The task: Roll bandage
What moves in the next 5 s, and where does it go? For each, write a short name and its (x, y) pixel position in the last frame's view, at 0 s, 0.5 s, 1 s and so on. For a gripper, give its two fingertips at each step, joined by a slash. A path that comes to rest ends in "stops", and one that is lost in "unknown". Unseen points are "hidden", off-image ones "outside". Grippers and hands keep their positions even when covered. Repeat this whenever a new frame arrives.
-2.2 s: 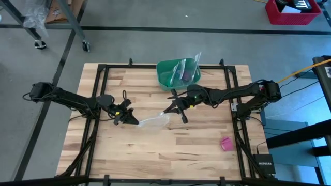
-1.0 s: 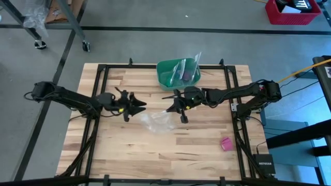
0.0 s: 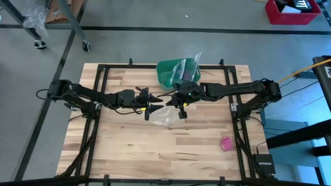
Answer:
robot's left gripper: (163, 101)/(164, 106) (163, 101)/(164, 106) (163, 102)/(164, 105) (163, 102)/(164, 104) (163, 103)/(164, 104) (163, 105)/(163, 106) (162, 105)/(162, 105) (162, 105)/(162, 106) (162, 106)/(162, 106) (161, 107)/(161, 107) (158, 108)/(158, 109)
robot's right gripper: (166, 105)/(166, 105) (165, 102)/(165, 102) (165, 102)/(165, 102) (164, 102)/(164, 102) (165, 103)/(165, 103) (165, 103)/(165, 103) (166, 103)/(166, 103) (171, 104)/(171, 104) (176, 102)/(176, 102) (181, 101)/(181, 101) (184, 101)/(184, 101)

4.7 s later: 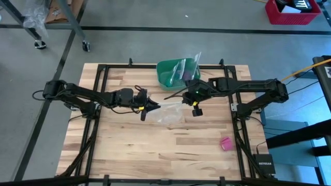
robot's left gripper: (160, 107)/(160, 107) (156, 110)/(156, 111) (153, 109)/(153, 110) (153, 109)/(153, 109) (155, 105)/(155, 106) (154, 106)/(155, 107) (154, 106)/(154, 107) (153, 108)/(153, 109) (150, 108)/(150, 109) (151, 106)/(151, 111) (153, 97)/(153, 102)
robot's right gripper: (183, 102)/(183, 102) (186, 101)/(186, 101) (184, 102)/(184, 102) (180, 107)/(179, 102) (178, 107)/(176, 102) (177, 107)/(177, 103) (177, 104)/(177, 104) stops

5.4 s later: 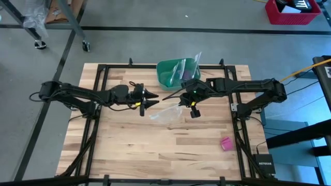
clear plastic zip bag: (167, 114) (165, 113) (163, 112) (162, 112) (162, 111) stops
robot's left gripper: (159, 97)/(159, 102) (162, 103)/(162, 108) (162, 103)/(162, 108) (162, 103)/(162, 108) (161, 105)/(161, 109) (162, 103)/(162, 107) (162, 99)/(162, 104) (162, 97)/(162, 101) stops

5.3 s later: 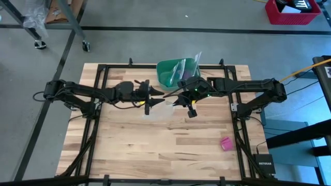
clear plastic zip bag: (159, 111) (159, 111) (159, 111) (159, 111) (159, 111) (160, 111) (161, 111) (162, 111) (167, 111) (168, 112) (159, 112)
robot's left gripper: (164, 94)/(165, 99) (164, 98)/(164, 103) (164, 99)/(164, 104) (165, 98)/(165, 103) (165, 102)/(164, 107) (164, 102)/(164, 107) (164, 99)/(165, 104) (160, 104)/(161, 109) (158, 110)/(159, 112) (158, 111)/(158, 111) (146, 111)/(146, 111)

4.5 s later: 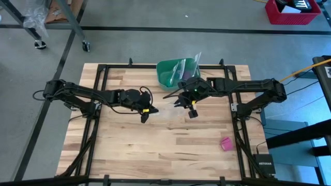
clear plastic zip bag: (168, 112) (159, 112) (153, 112) stops
robot's left gripper: (158, 111)/(158, 111) (146, 111)/(146, 111) (141, 111)/(141, 111) stops
robot's right gripper: (175, 106)/(174, 105) (174, 108)/(173, 102) (195, 105)/(192, 100) (209, 110)/(206, 105) (212, 114)/(211, 109) (208, 120)/(208, 116) (221, 135)/(220, 130) (228, 144)/(227, 139) (232, 147)/(231, 142) (231, 146)/(229, 139) (225, 146)/(223, 139)

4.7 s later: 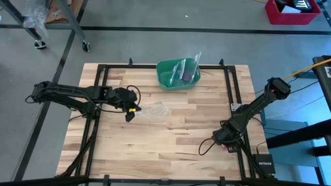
clear plastic zip bag: (153, 111) (153, 111) (153, 111) (153, 111) (151, 110) (150, 106) (156, 97) (157, 96) (155, 99) (154, 101) (152, 101)
pink bandage roll: (227, 144) hidden hidden (214, 149) (191, 136) (168, 114) (159, 102) (153, 96) (156, 98) (156, 99) (153, 99)
robot's left gripper: (141, 109)/(141, 109) (141, 109)/(141, 109) (141, 109)/(141, 109) (141, 109)/(141, 109) (138, 112)/(138, 112) (139, 110)/(139, 110) (149, 99)/(149, 99) (152, 101)/(152, 101) (152, 100)/(152, 100) (153, 104)/(153, 104) (153, 105)/(153, 105)
robot's right gripper: (229, 145)/(227, 138) (226, 148)/(224, 141) (226, 148)/(225, 143) (218, 151)/(217, 147) (194, 147)/(193, 143) (168, 118)/(168, 114) (155, 106)/(155, 101) (153, 98)/(154, 94) (157, 103)/(158, 99) (158, 101)/(160, 98) (152, 104)/(155, 97)

